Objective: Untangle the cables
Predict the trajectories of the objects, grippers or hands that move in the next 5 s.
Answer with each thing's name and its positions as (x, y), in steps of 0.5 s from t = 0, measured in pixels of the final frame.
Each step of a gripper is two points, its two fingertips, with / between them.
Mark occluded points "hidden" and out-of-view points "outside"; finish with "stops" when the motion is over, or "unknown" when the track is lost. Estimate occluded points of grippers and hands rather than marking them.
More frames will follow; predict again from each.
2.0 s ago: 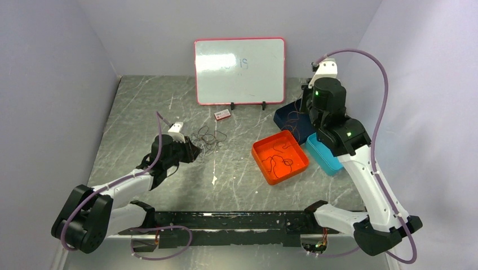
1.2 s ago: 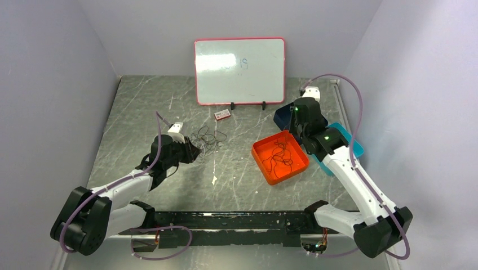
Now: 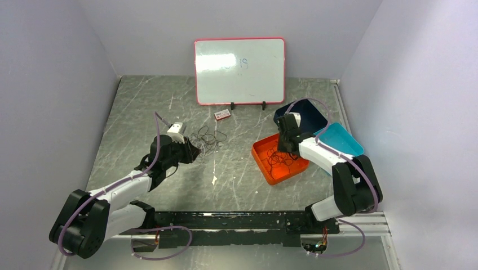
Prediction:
robot's right gripper: (282, 147)/(285, 148) (284, 135)/(294, 136) (283, 130)/(294, 131) (276, 147)/(287, 147) (274, 131)/(289, 131) (270, 145)/(278, 145) (262, 164)/(270, 163) (262, 166)/(267, 165) (267, 165)/(267, 165) (273, 153)/(273, 153) (268, 152)/(274, 152)

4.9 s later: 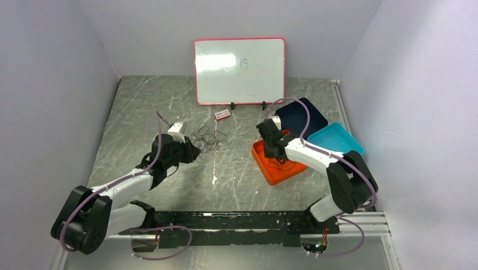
dark brown cable: (209, 137) (209, 137) (209, 137) (209, 137) (207, 138) (206, 138) (205, 139) (209, 131) (205, 123) (200, 129) (195, 129)
robot's left gripper: (198, 150)/(201, 150) (198, 151)/(201, 151) (188, 143)/(199, 143) (180, 147)/(193, 146) (179, 147)/(192, 146) (179, 147)/(192, 146) (179, 147)/(192, 146) (177, 136)/(193, 137) (184, 124)/(200, 130) (187, 115)/(202, 122) (189, 114)/(202, 120)
robot's right gripper: (269, 153)/(273, 153) (269, 141)/(279, 141) (248, 135)/(257, 134) (218, 131)/(226, 128) (210, 132)/(218, 132) (213, 136)/(219, 136) (215, 133)/(215, 133) (213, 111)/(213, 111) (202, 101)/(202, 101) (193, 106)/(193, 105) (188, 101)/(188, 100)

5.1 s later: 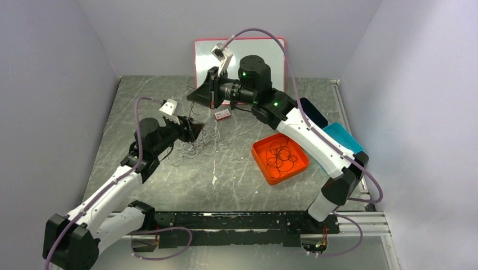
dark brown cable: (193, 128) (196, 111) (203, 103) (232, 86) (263, 81) (309, 75) (283, 77) (279, 100) (284, 123) (285, 139) (282, 149)
robot's left gripper: (193, 119)/(204, 124) (198, 138)/(205, 141) (199, 151)/(203, 152) (197, 155)/(201, 156) (195, 156)/(199, 156) (194, 155)/(198, 155) (191, 146)/(201, 147) (187, 140)/(201, 140) (183, 138)/(200, 138) stops
robot's right gripper: (188, 97)/(188, 97) (195, 82)/(195, 82) (208, 70)/(208, 70) (244, 52)/(244, 52) (282, 48)/(282, 48) (325, 43)/(325, 43) (298, 51)/(298, 51) (288, 70)/(288, 69) (291, 98)/(291, 98) (293, 108)/(293, 108) (288, 129)/(288, 129)

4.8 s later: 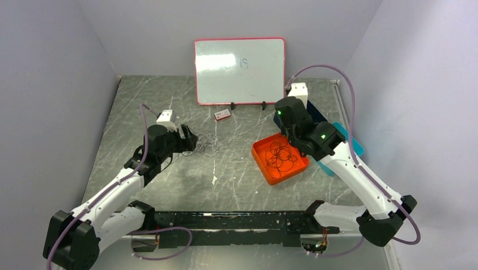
dark brown cable: (284, 147) (280, 152) (278, 154) (278, 155) stops
robot's right gripper: (290, 121)/(290, 121) (292, 140)/(292, 140) (283, 152)/(283, 152) (275, 153)/(282, 153) (275, 137)/(282, 137) (267, 142)/(271, 142) (273, 147)/(274, 147) (274, 145)/(281, 145) (272, 131)/(281, 131) (226, 136)/(234, 134) (215, 142)/(219, 140)

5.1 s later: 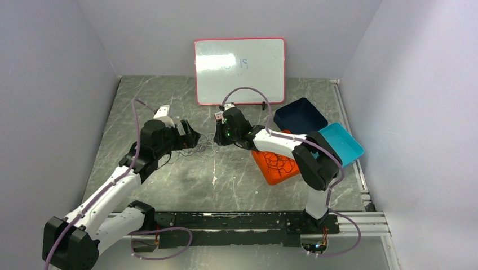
long white cable: (202, 145) (202, 145) (200, 142) (190, 137) (187, 140) (188, 138) (191, 133) (196, 127) (203, 122) (204, 130) (203, 140)
thin black cable: (197, 146) (197, 146) (196, 147) (194, 148) (192, 151) (193, 152) (196, 150) (199, 150) (204, 150) (213, 143) (222, 141)
thin white cable: (210, 144) (210, 144) (214, 145) (218, 137) (222, 139) stops
robot's left gripper: (181, 136)/(199, 134) (180, 135)/(199, 135) (179, 131)/(198, 132) (175, 120)/(194, 128) (184, 116)/(202, 128) (195, 121)/(205, 127) (200, 150)/(202, 151) (198, 157)/(198, 157) (194, 155)/(194, 155) (182, 137)/(198, 139) (170, 132)/(189, 134)
robot's right gripper: (214, 140)/(217, 139) (216, 140)/(217, 140) (212, 120)/(212, 120) (205, 110)/(205, 110) (197, 117)/(197, 117) (193, 115)/(193, 115) (200, 101)/(200, 101) (206, 93)/(206, 93) (222, 80)/(222, 80) (220, 90)/(220, 90) (216, 99)/(216, 99)

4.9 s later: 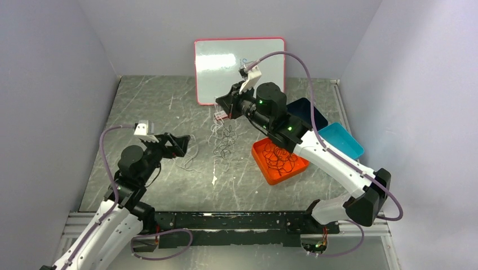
long white cable: (204, 140) (196, 136) (188, 135) (184, 132) (188, 122) (190, 114) (204, 99) (222, 91) (245, 88) (260, 85) (290, 82)
thin black cable: (223, 142) (214, 140) (202, 142) (191, 145) (199, 132) (196, 134) (192, 143) (191, 148) (189, 148) stops
robot's left gripper: (170, 134)/(189, 135) (178, 123)/(196, 129) (183, 106)/(201, 114) (189, 110)/(200, 113) (192, 127)/(196, 128) (192, 137)/(194, 137) (188, 142)/(188, 142) (185, 146)/(186, 146) (182, 149)/(186, 148) (178, 152)/(189, 149) (178, 153)/(189, 150)
robot's right gripper: (217, 99)/(217, 99) (209, 89)/(209, 89) (196, 86)/(196, 86) (190, 87)/(190, 87) (199, 78)/(199, 78) (208, 72)/(208, 72) (226, 59)/(226, 59) (252, 51)/(252, 51) (289, 45)/(289, 45) (306, 45)/(306, 45) (339, 44)/(340, 44)

